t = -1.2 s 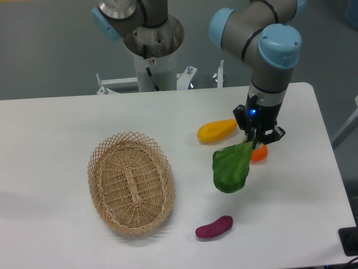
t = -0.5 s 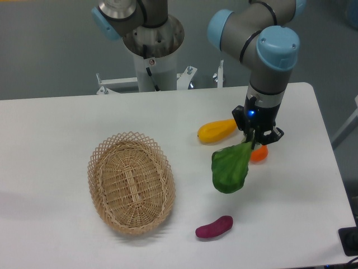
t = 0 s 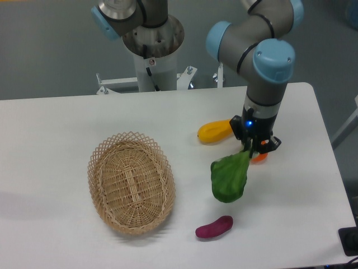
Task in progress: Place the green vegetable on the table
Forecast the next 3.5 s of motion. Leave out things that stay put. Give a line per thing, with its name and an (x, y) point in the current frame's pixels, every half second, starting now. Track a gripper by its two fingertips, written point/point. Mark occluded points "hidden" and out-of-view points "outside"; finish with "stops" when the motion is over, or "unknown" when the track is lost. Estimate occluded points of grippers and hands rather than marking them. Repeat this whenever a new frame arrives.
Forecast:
green leafy bok choy: (231, 174) (227, 201) (222, 195) (218, 187) stops
gripper: (247, 157)/(240, 153) (241, 183)/(234, 179) (237, 177)/(231, 172) (232, 172)/(226, 167) (248, 176)/(223, 160) (280, 172)/(249, 158) (308, 131)/(277, 112) (320, 108)/(291, 89)

